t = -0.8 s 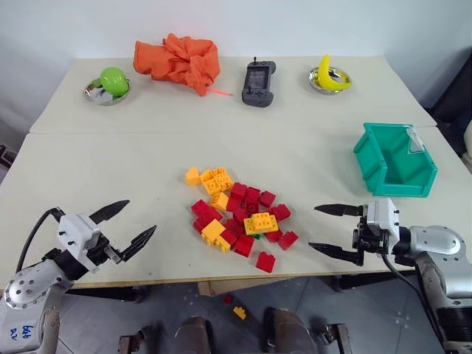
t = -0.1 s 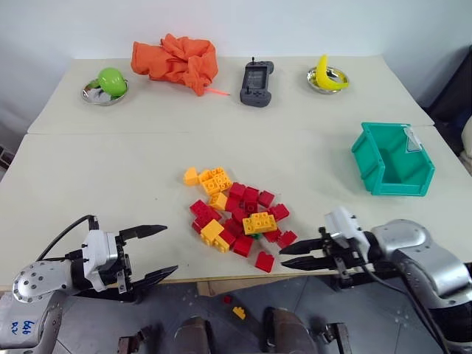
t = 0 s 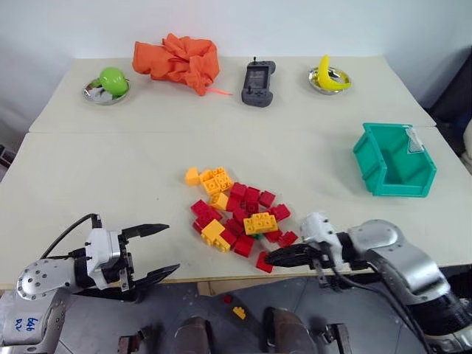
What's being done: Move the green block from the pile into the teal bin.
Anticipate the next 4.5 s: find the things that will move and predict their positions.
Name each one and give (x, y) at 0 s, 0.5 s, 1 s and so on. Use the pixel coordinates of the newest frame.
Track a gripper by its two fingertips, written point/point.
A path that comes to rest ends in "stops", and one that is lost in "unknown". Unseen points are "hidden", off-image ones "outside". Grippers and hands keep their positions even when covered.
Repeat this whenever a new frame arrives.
green block: (256, 232) (264, 202) (269, 187) (270, 185) (270, 185) (270, 185) (284, 180) (378, 151) (419, 144) (385, 140)
long yellow block: (260, 223) (267, 186) (264, 159) (260, 151) stops
red block: (252, 195) (252, 175) (251, 167) stops
red block: (251, 207) (254, 187) (254, 179) (254, 179) (255, 179) (255, 180) (256, 180) (254, 179) stops
red block: (267, 198) (269, 179) (271, 164) (271, 160) stops
red block: (280, 212) (278, 188) (276, 173) (276, 170) (276, 170) hidden hidden (277, 170) stops
red block: (273, 234) (274, 213) (274, 205) stops
red block: (288, 240) (289, 219) (289, 210) stops
left gripper: (170, 226)/(181, 264) (170, 221)/(183, 257) (173, 217)/(187, 252) (171, 215)/(185, 248) (171, 217)/(185, 250) (174, 216)/(188, 248) (179, 211)/(194, 243) (213, 186)/(229, 219) (216, 177)/(234, 208) (189, 179)/(209, 208)
right gripper: (264, 257)/(265, 261) (260, 208)/(261, 212) (265, 185)/(266, 188) (311, 188)/(306, 204) (325, 187)/(312, 212) (291, 181)/(274, 199) (280, 174)/(265, 185) (370, 147)/(358, 151) (416, 130)/(392, 136) (392, 130)/(362, 148)

